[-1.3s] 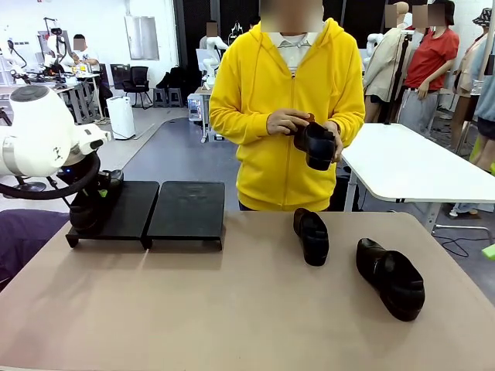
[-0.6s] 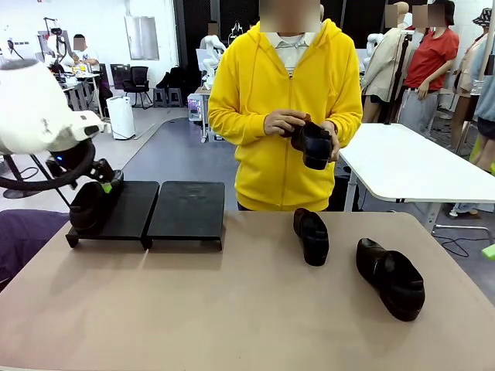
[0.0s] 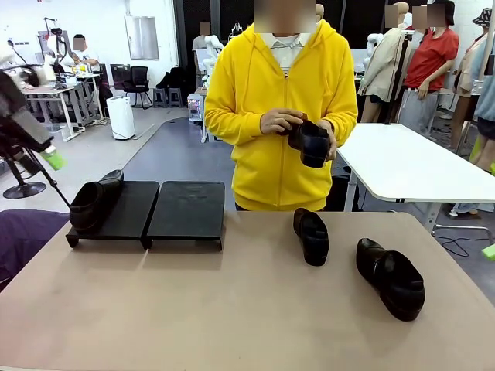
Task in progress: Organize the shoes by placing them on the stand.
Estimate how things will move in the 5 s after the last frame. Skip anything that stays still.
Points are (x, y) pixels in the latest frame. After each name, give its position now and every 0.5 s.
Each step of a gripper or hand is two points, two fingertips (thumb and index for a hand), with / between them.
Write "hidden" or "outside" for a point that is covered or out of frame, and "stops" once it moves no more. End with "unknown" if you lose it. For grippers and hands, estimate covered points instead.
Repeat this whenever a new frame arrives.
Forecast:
black leather shoe: (310, 141) (308, 141) (306, 140) (305, 139) (303, 139) (304, 140) (326, 152) (353, 167) (398, 213) (436, 264) (441, 277)
brown shoe brush: (292, 123) (290, 122) (287, 122) (285, 120) (280, 114) (279, 115) (283, 117) (288, 120) (292, 133) (277, 167) (254, 201)
hand on the left: (302, 114)/(302, 122) (300, 114)/(300, 121) (297, 113)/(297, 120) (293, 111)/(294, 119) (286, 107)/(289, 116) (286, 109)/(289, 118) (288, 110)/(292, 118) (290, 111)/(296, 118) (293, 123)/(299, 131) (280, 159)/(282, 169) (249, 201)/(246, 210)
hand on the right: (317, 124)/(329, 158) (315, 124)/(327, 157) (313, 123)/(324, 155) (312, 122)/(322, 154) (311, 122)/(322, 154) (312, 123)/(322, 155) (338, 137)/(349, 164) (371, 155)/(382, 174) (423, 207)/(434, 219) (464, 262)/(476, 268) (439, 251)/(453, 257)
robot's left gripper: (64, 168)/(43, 170) (42, 206)/(15, 225) (37, 213)/(10, 231) stops
robot's right gripper: outside/(486, 258) outside/(486, 258) outside/(486, 258) outside/(486, 258) outside/(486, 258) (462, 270)/(428, 242) (397, 233)/(365, 220) (475, 226)/(439, 210) outside outside outside

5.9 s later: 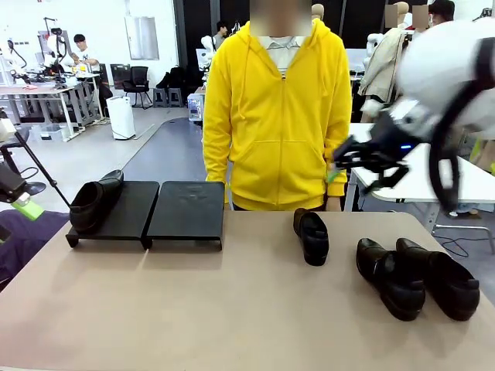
black leather shoe: (312, 236) (312, 236) (312, 236) (312, 236) (312, 236) (312, 236) (312, 236) (312, 235) (314, 233) (335, 232) (349, 246)
hand on the left: (229, 210)/(225, 219) (230, 210)/(226, 219) (229, 210)/(224, 219) (229, 210)/(224, 219) (229, 210)/(224, 219) (230, 211)/(226, 219) (237, 212)/(232, 220) (242, 211)/(236, 219) (244, 210)/(239, 218) stops
robot's right gripper: (357, 196)/(324, 181) (319, 207)/(289, 198) (319, 207)/(289, 198) (318, 218)/(289, 212) (314, 219)/(286, 215) (310, 224)/(282, 221) (307, 229)/(287, 228) (304, 234)/(298, 233) (304, 231)/(303, 231) (327, 221)/(326, 221) (339, 237)/(337, 237)

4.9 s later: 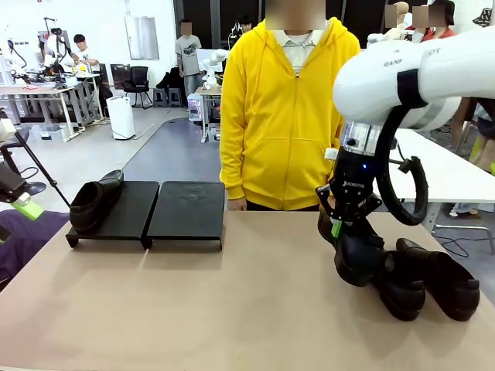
black leather shoe: (350, 247) (342, 243) (275, 263) (246, 276) (240, 290) (237, 299) stops
robot's right gripper: (339, 235)/(337, 235) (337, 235)/(336, 234) (257, 251)/(255, 251) (230, 275)/(229, 275) (227, 287)/(226, 287) (234, 287)/(221, 288) (267, 248)/(233, 249) (376, 229)/(335, 220) (461, 252)/(425, 227) (474, 263)/(434, 236) (473, 262)/(434, 236)

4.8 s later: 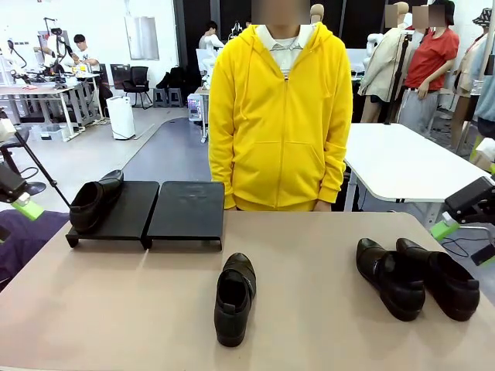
black leather shoe: (234, 299) (234, 299) (234, 299) (234, 299) (234, 299) (234, 299) (234, 299) (234, 299) (235, 300) (221, 248) (159, 216)
hand on the left: (237, 212)/(232, 220) outside outside outside outside (258, 213)/(253, 220) (245, 213)/(240, 220) outside outside outside outside
hand on the right: (313, 211)/(319, 219) (315, 212)/(322, 220) (326, 213)/(333, 220) (334, 213)/(340, 221) (342, 214)/(348, 221) (349, 214)/(354, 222) outside outside outside (324, 213)/(330, 220) (327, 211)/(333, 219)
robot's left gripper: (36, 216)/(9, 234) (36, 216)/(9, 234) (109, 228)/(69, 240) (215, 264)/(174, 264) (229, 282)/(191, 279) (229, 304)/(192, 299) (229, 303)/(199, 299) (220, 304)/(209, 302) (218, 303)/(216, 303) (219, 251)/(217, 251) (129, 221)/(128, 221)

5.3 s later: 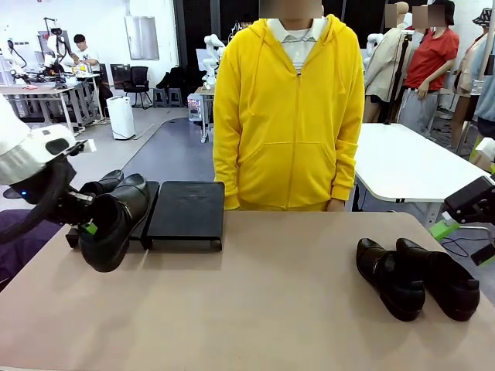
black leather shoe: (115, 223) (123, 226) (129, 224) (129, 211) (129, 199) (129, 196) (129, 200) stops
robot's left gripper: (93, 230)/(92, 231) (103, 234)/(102, 234) (107, 225)/(105, 225) (118, 202)/(117, 202) (114, 201)/(113, 201) (114, 205)/(112, 205) (121, 201)/(105, 202) (125, 179)/(94, 178) (88, 168)/(54, 168) (44, 217)/(20, 240) (38, 226)/(12, 253)

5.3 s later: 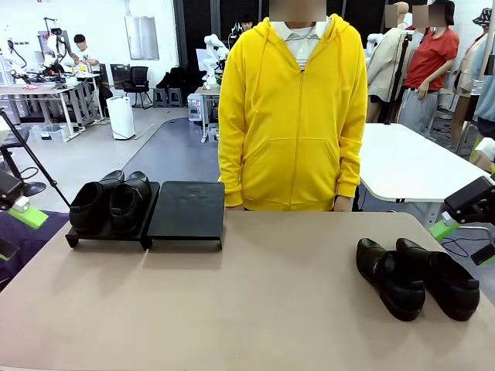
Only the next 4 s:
robot's right gripper: (473, 262)/(434, 236) (474, 264)/(434, 239) (444, 244)/(401, 247) (441, 242)/(400, 244) (438, 260)/(399, 258) (429, 268)/(392, 265) (424, 273)/(389, 270) (416, 277)/(394, 275) (406, 278)/(402, 278)

